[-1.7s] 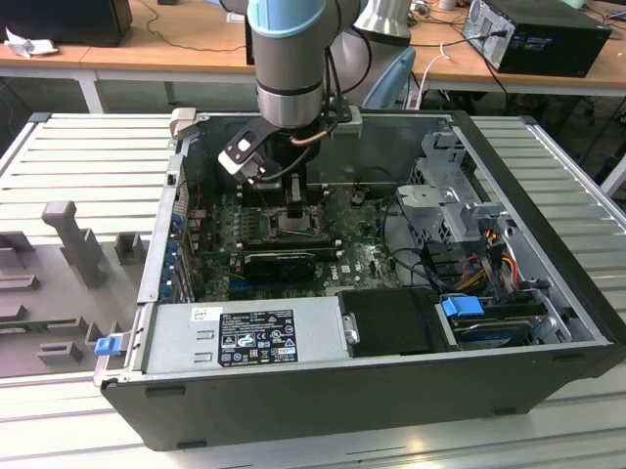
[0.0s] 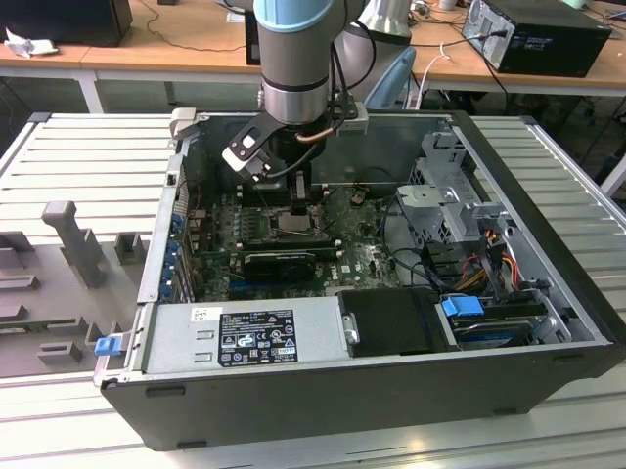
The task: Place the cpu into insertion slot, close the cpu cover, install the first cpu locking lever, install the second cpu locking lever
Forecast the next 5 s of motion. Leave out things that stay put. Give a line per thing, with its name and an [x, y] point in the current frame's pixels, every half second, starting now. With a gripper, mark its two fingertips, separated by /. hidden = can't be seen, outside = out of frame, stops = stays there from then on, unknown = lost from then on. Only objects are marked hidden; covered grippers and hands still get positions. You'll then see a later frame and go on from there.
gripper: [299, 215]/[299, 214] [299, 212]/[299, 212] [299, 208]/[299, 208] [300, 193]/[300, 192] [300, 191]/[300, 191] [306, 191]/[306, 190] [312, 190]/[312, 190] [314, 189]/[314, 189] [317, 189]/[317, 189] stops

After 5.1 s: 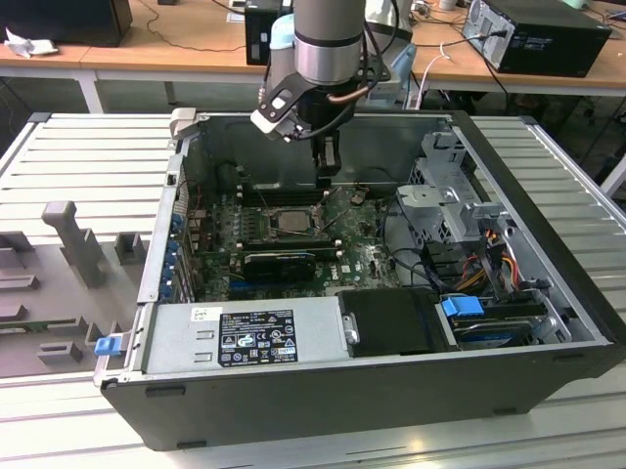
gripper: [322, 188]/[322, 188] [330, 187]/[330, 187] [338, 187]/[338, 187] [347, 187]/[347, 187] [352, 189]/[351, 188] [356, 193]/[356, 193] [358, 197]/[358, 197] [355, 199]/[355, 199] [353, 199]/[353, 199] stops

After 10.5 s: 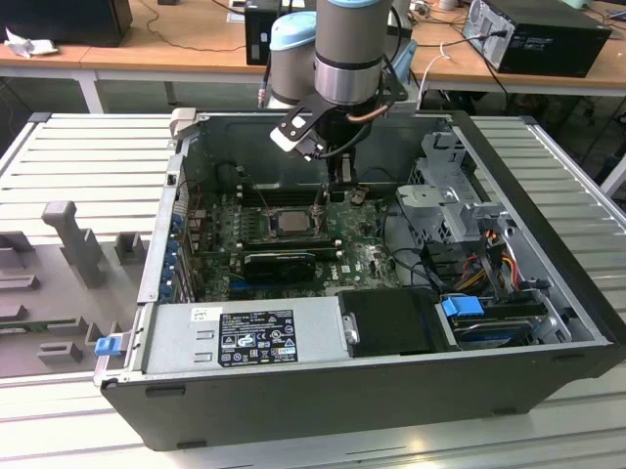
metal CPU socket cover: [321, 204] [320, 204] [319, 204] [318, 204] [316, 205] [310, 209] [305, 213] [299, 217] [294, 221] stops
gripper: [336, 201]/[336, 201] [334, 201]/[334, 201] [333, 201]/[332, 201] [331, 201]/[331, 201] [329, 201]/[329, 201] [328, 201]/[328, 201] [325, 201]/[325, 201] [321, 202]/[321, 202] [314, 205]/[314, 205] [310, 209]/[310, 209] [305, 212]/[305, 212]

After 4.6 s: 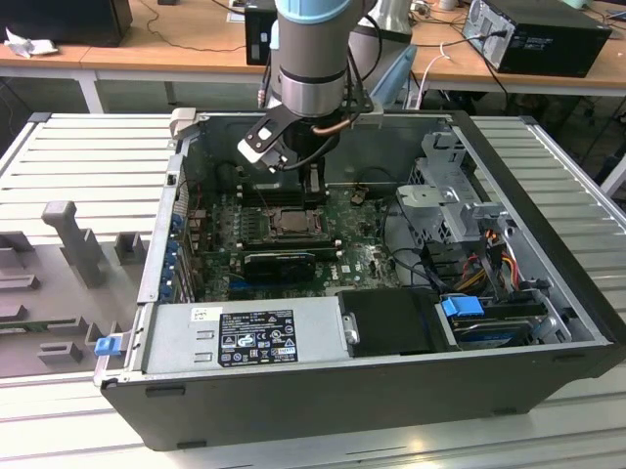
gripper: [309, 210]/[308, 210] [303, 212]/[303, 212] [301, 213]/[301, 212] [297, 213]/[297, 212] [293, 213]/[293, 213] [292, 213]/[292, 212] [292, 212]/[292, 212] [292, 210]/[292, 210] [292, 208]/[292, 208] stops

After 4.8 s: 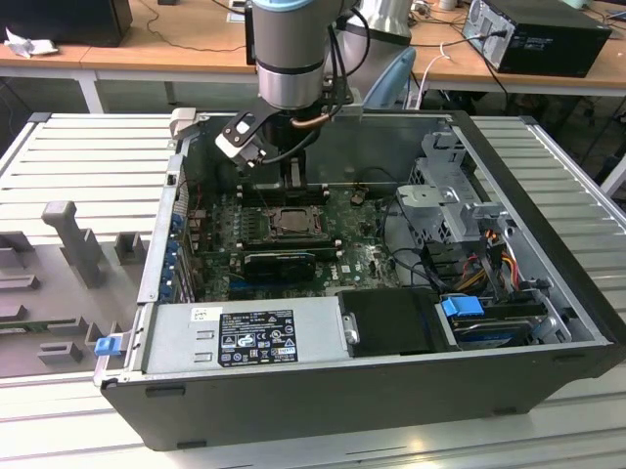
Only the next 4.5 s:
gripper: [292, 205]/[292, 205] [293, 200]/[293, 200] [293, 193]/[293, 193] [293, 185]/[293, 185] [293, 185]/[293, 185] stops

